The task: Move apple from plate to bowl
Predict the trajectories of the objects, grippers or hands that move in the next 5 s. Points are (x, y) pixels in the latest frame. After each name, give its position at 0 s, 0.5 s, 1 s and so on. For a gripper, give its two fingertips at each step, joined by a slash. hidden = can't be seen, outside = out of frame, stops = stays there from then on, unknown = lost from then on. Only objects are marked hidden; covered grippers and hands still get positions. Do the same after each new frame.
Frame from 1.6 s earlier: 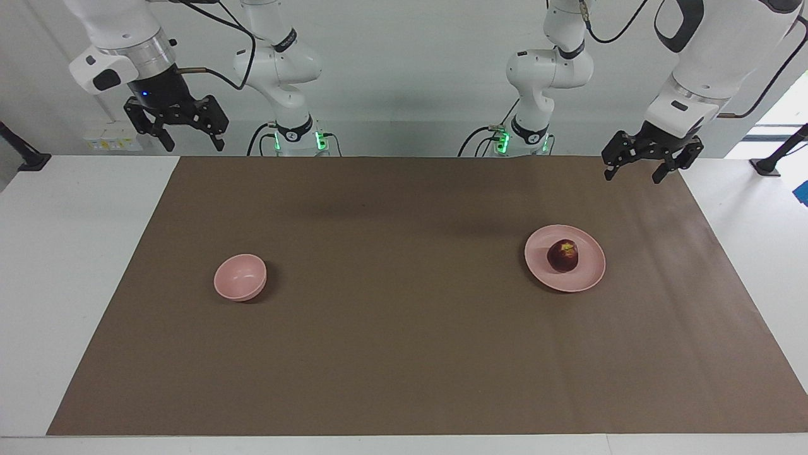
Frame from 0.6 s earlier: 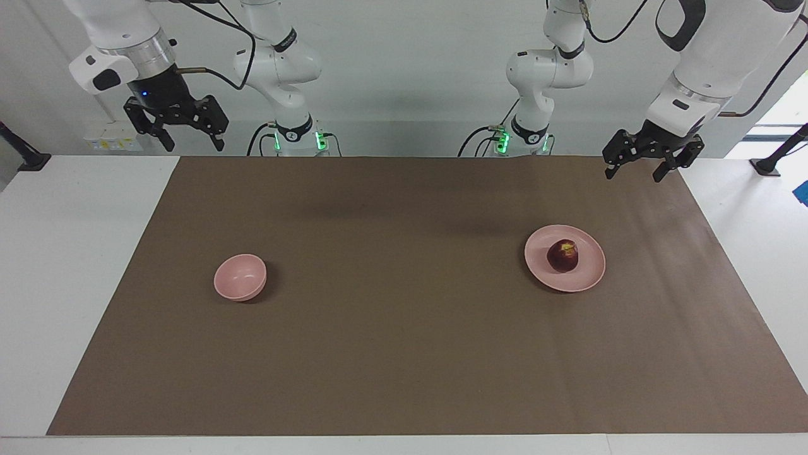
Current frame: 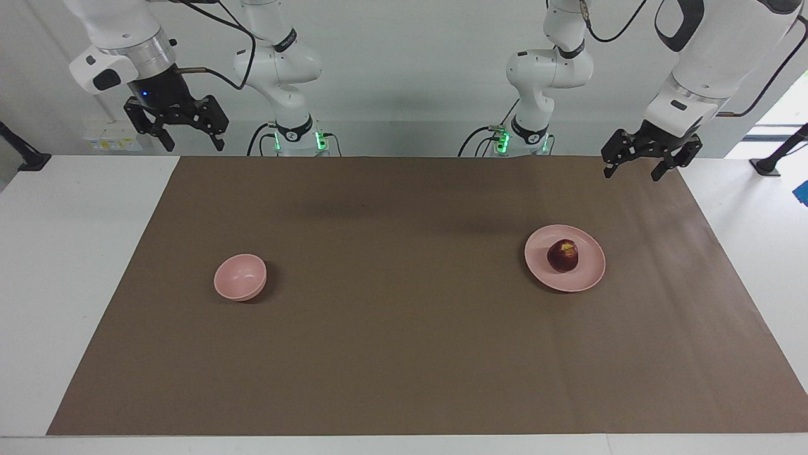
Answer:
robot's left gripper: (609, 174)/(654, 177) (603, 174)/(646, 177) (598, 181)/(640, 183) (592, 193)/(632, 195) (584, 210)/(623, 212) (574, 226)/(611, 228) (550, 254)/(585, 256) (546, 256)/(580, 258) (547, 253)/(576, 254) (550, 246)/(575, 247) (557, 239)/(583, 240)

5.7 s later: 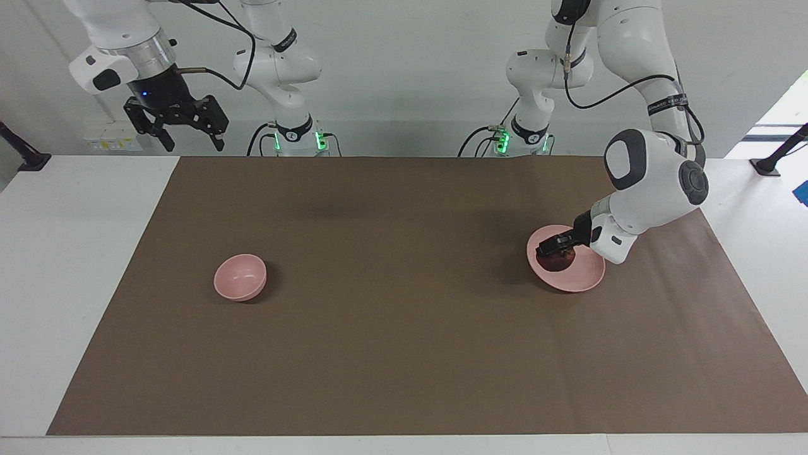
red apple: (555, 255) (529, 244) (496, 228) (456, 208) (404, 186) (361, 169) (342, 155) (331, 146) (321, 136) (316, 131) (315, 129)
robot's left gripper: (539, 254)/(559, 248) (515, 243)/(530, 236) (488, 229)/(500, 218) (446, 209)/(456, 193) (399, 188)/(408, 170) (347, 170)/(354, 149) (333, 159)/(339, 136) (320, 151)/(327, 128) (310, 136)/(319, 115) stops
robot's right gripper: (173, 147)/(219, 147) (173, 147)/(219, 147) (172, 147)/(217, 147) (193, 156)/(238, 153) (255, 180)/(289, 167) (297, 178)/(320, 160) (307, 161)/(327, 142) (314, 151)/(333, 131) (315, 150)/(334, 130) (309, 137)/(327, 117) (308, 135)/(325, 115)

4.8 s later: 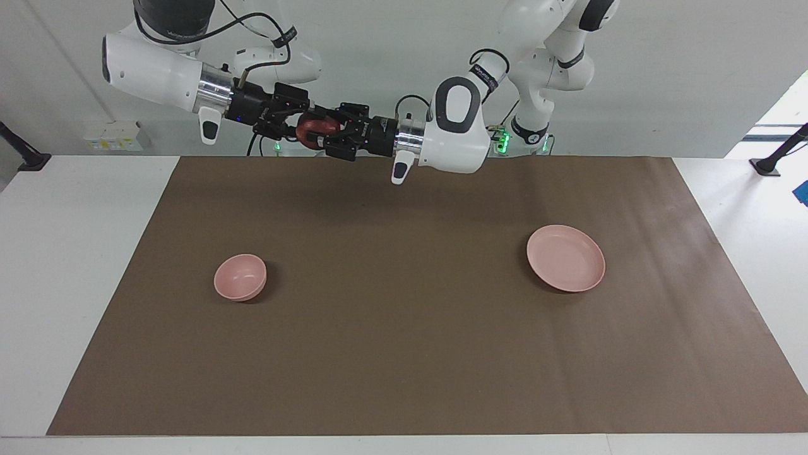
red apple: (317, 130) (312, 128) (308, 128) (290, 138) (270, 153) (234, 201) (224, 231) (223, 247) (226, 255) (227, 258) (229, 264)
robot's left gripper: (307, 133)/(316, 112) (304, 130)/(313, 109) (302, 127)/(312, 107) (301, 131)/(312, 108) (320, 153)/(334, 131) (363, 180)/(382, 163) (422, 211)/(446, 196) (469, 221)/(499, 215) (523, 209)/(559, 209) (564, 186)/(604, 187) (582, 188)/(622, 187)
robot's right gripper: (308, 135)/(325, 115) (308, 136)/(326, 116) (308, 137)/(326, 119) (300, 141)/(319, 126) (255, 159)/(281, 150) (211, 203)/(245, 201) (203, 235)/(239, 233) (201, 250)/(237, 247) (207, 258)/(244, 254) (208, 260)/(244, 255) (208, 266)/(244, 261)

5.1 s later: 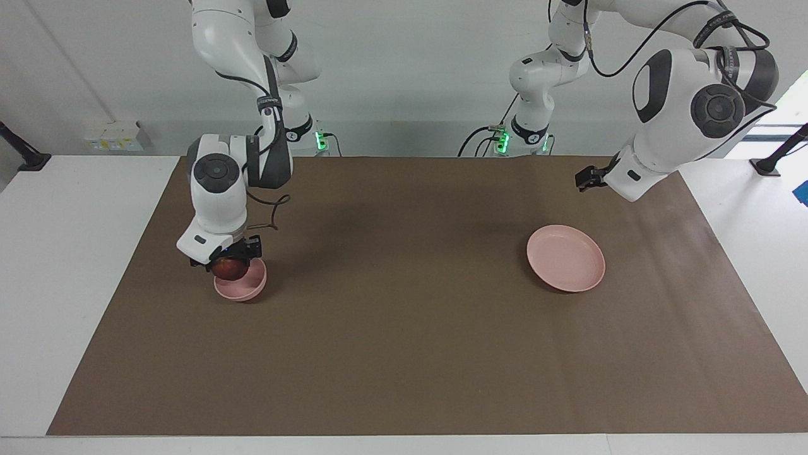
red apple: (230, 265) (236, 270) (237, 273) (237, 273) (241, 280) stops
robot's left gripper: (583, 188)/(623, 187) (593, 190)/(633, 187) (606, 188)/(646, 182) (609, 196)/(649, 190) (611, 189)/(652, 186) (607, 180)/(648, 178) (609, 181)/(650, 179) (611, 181)/(652, 179) stops
robot's right gripper: (209, 267)/(245, 263) (217, 272)/(252, 267) (219, 274)/(253, 269) (219, 274)/(254, 269) (217, 275)/(255, 269) (208, 267)/(249, 263) (204, 226)/(247, 225) (192, 175)/(237, 175) (183, 152)/(231, 151) stops

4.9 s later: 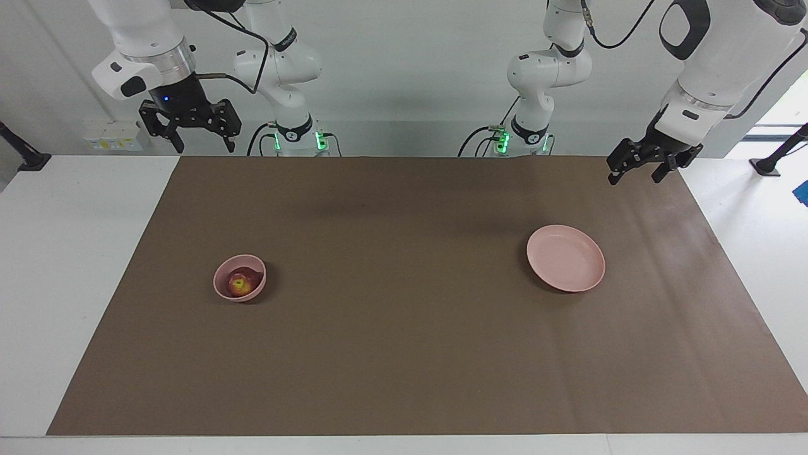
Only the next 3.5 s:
robot's left gripper: (614, 181)/(655, 179) (624, 172)/(666, 171) (624, 164)/(666, 163) stops

